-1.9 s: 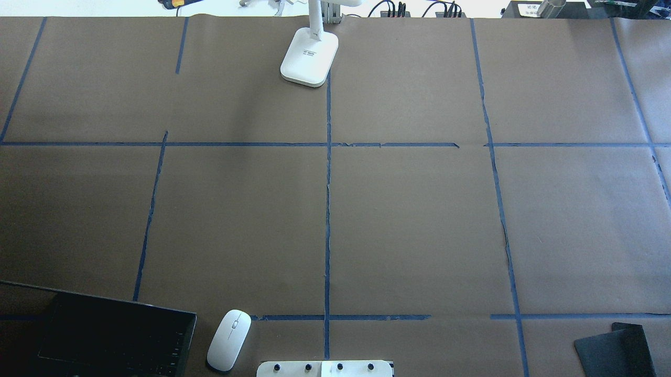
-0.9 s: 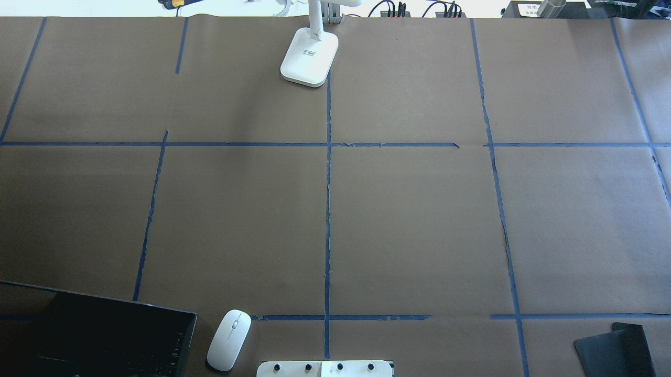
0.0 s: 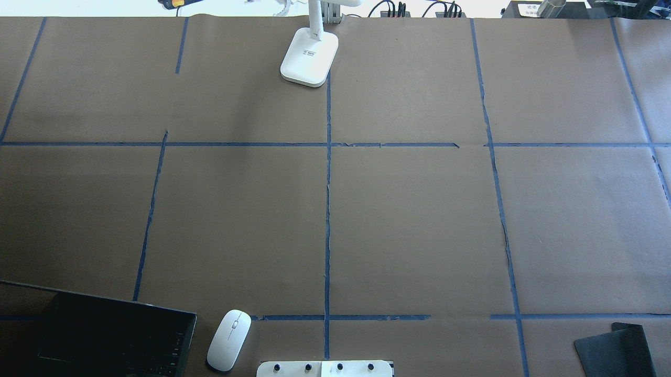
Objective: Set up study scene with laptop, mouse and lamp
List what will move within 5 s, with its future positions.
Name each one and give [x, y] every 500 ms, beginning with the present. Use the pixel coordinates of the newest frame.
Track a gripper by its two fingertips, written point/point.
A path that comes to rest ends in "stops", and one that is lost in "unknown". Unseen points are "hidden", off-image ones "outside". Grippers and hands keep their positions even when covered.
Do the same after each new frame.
grey open laptop: [96, 341] [96, 341] [96, 341] [96, 341] [96, 341] [96, 341] [96, 341] [95, 342] [89, 344] [90, 321] [120, 269]
robot's left gripper: outside outside outside/[13, 200] outside/[54, 226] [52, 285]/[98, 245] [56, 305]/[98, 260] [54, 314]/[94, 269] [64, 312]/[94, 276] [81, 294]/[85, 288] [72, 261]/[75, 258] [118, 187]/[121, 185]

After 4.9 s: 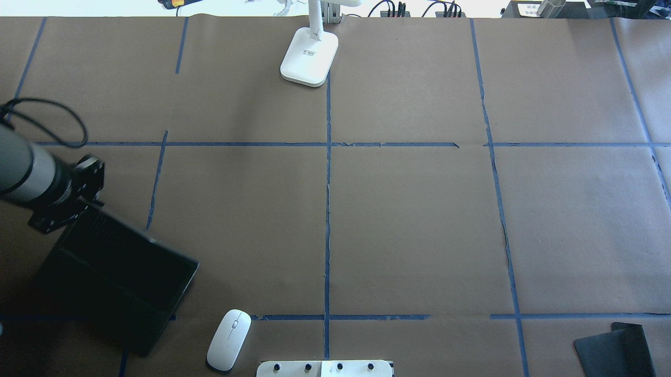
grey open laptop: [113, 274] [159, 234] [231, 187] [295, 166] [320, 158] [326, 152] [328, 147] stops
robot's left gripper: [108, 198]/[111, 195] [176, 148]/[177, 146] [252, 111]/[253, 108] [305, 109]/[306, 107] [330, 104]/[331, 102] [336, 96]/[336, 94] [337, 99]/[337, 86] [334, 110]/[340, 69] [303, 132]/[320, 89] [266, 188]/[297, 150] [222, 241]/[266, 214]

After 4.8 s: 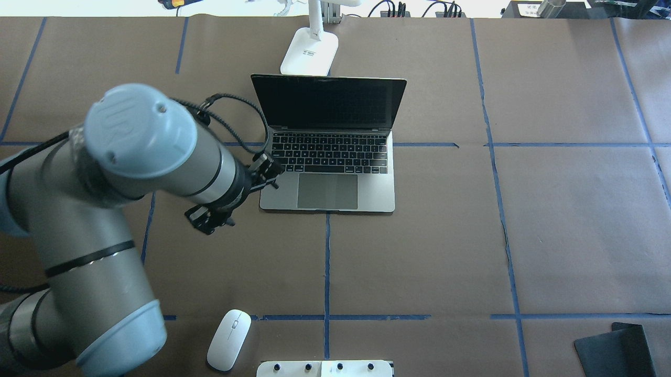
black mouse pad: [616, 358] [616, 358] [616, 358] [616, 358] [616, 358] [616, 358] [616, 358] [616, 358] [616, 359] [607, 359] [577, 343]
robot's left gripper: [239, 217]/[278, 184] [213, 259]/[259, 238] [193, 282]/[242, 269] [187, 311]/[237, 310] stops
robot's right gripper: outside outside [623, 241]/[662, 249] [604, 275]/[645, 278] [624, 307]/[665, 311] [619, 328]/[661, 336] [621, 335]/[660, 343] [620, 338]/[656, 345] [622, 341]/[646, 345] [635, 344]/[636, 344] [617, 335]/[617, 335]

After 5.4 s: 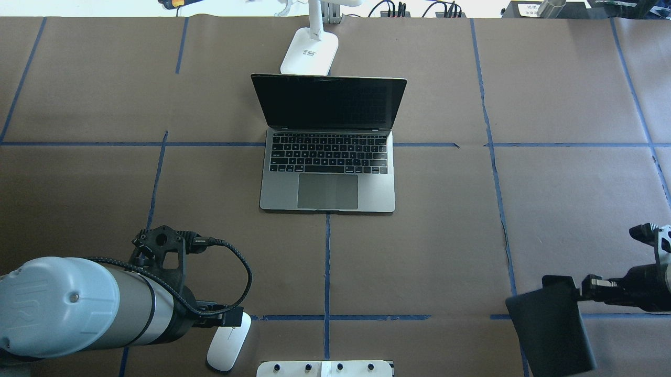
white computer mouse: [229, 340] [229, 340] [229, 340] [229, 340] [229, 340] [229, 340] [229, 340] [229, 340] [230, 340] [231, 338] [247, 319]
black mouse pad: [550, 329] [514, 285] [462, 218] [442, 190] [424, 163] stops
robot's left gripper: [186, 309]/[236, 313] [179, 309]/[225, 325] [182, 306]/[223, 329] [182, 307]/[223, 330] [183, 310]/[224, 333] [203, 315]/[240, 339] [208, 321]/[243, 343] [212, 329]/[246, 353] [214, 330]/[248, 355] [220, 333]/[244, 351] [229, 318]/[252, 333]
robot's right gripper: [576, 298]/[576, 298] [539, 250]/[539, 250] [489, 192]/[490, 192] [458, 147]/[458, 148] [447, 134]/[449, 135] [452, 114]/[472, 130] [465, 108]/[493, 131] stops

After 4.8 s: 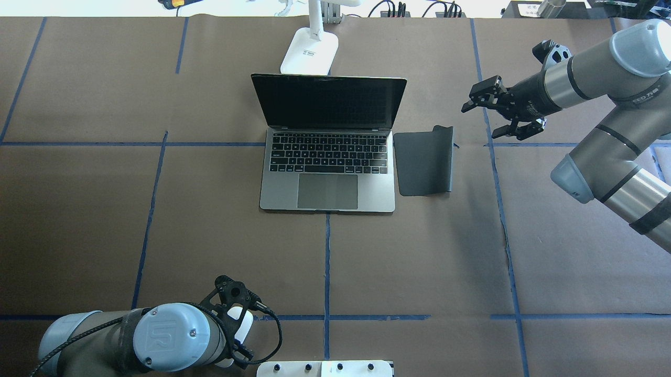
white computer mouse: [233, 336] [262, 300] [294, 272] [354, 225] [404, 188] [422, 176] [430, 170] [429, 166] [425, 161] stops
robot's left gripper: [222, 329]/[245, 345] [246, 298]/[270, 313] [291, 259]/[317, 272] [349, 220]/[375, 229] [396, 187]/[422, 193] [417, 178]/[443, 183] [421, 174]/[446, 178] [423, 166]/[448, 169] [418, 161]/[443, 164] [414, 160]/[451, 162] [427, 152]/[466, 154]
robot's right gripper: [464, 111]/[492, 134] [483, 104]/[510, 129] [540, 90]/[566, 116] [562, 91]/[588, 116] [563, 93]/[590, 119] [562, 94]/[589, 119] [560, 97]/[587, 122] stops

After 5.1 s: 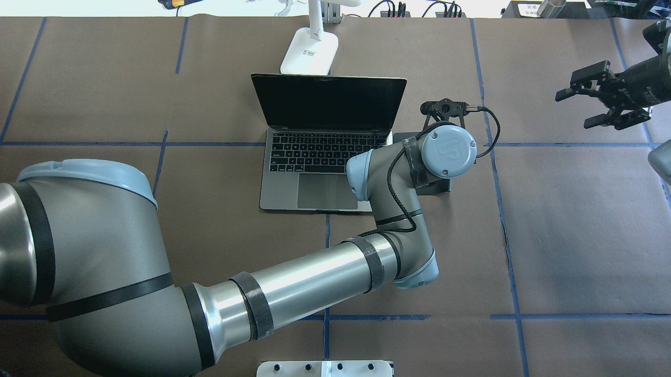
robot's left gripper: [431, 149]/[471, 151] [445, 138]/[489, 140] [417, 131]/[464, 132] [325, 120]/[371, 122] [219, 89]/[263, 98] [96, 76]/[134, 94] outside/[10, 118] outside outside outside outside
robot's right gripper: [557, 99]/[584, 123] [561, 94]/[588, 119] [588, 97]/[615, 119] [625, 123]/[655, 136] outside outside outside outside outside outside outside

